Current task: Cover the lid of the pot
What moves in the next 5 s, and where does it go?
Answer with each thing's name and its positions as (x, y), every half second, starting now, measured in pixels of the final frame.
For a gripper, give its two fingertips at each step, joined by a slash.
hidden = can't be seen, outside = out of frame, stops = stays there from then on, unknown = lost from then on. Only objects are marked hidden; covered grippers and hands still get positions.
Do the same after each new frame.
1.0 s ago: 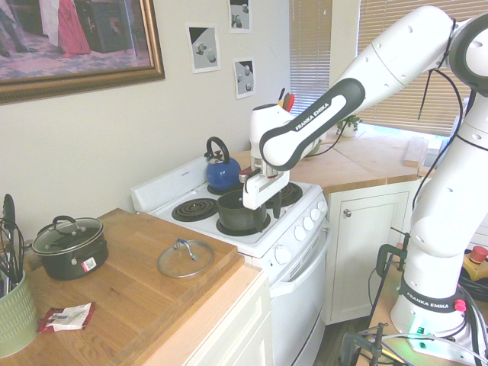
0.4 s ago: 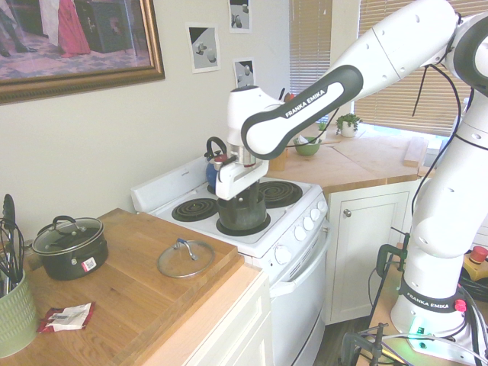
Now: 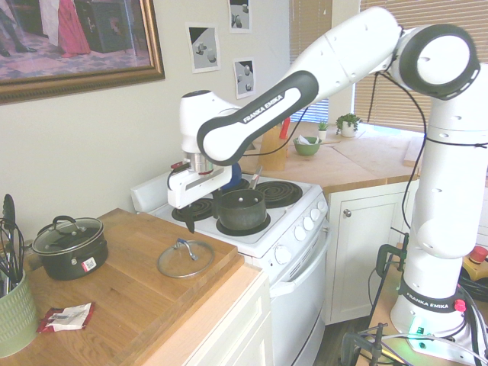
glass lid with metal handle: (185, 258) (185, 258) (185, 258) (185, 258) (185, 258) (185, 258) (179, 224) (195, 178) (231, 177) (244, 185) (240, 190)
robot gripper: (192, 233)/(217, 218) (175, 250)/(199, 234) (167, 258)/(192, 241) (174, 255)/(192, 243) (178, 254)/(188, 247) (181, 251)/(186, 247) (175, 217)/(181, 214) (191, 170)/(198, 168) (227, 169)/(233, 167) (240, 178)/(245, 176) (236, 183)/(241, 181)

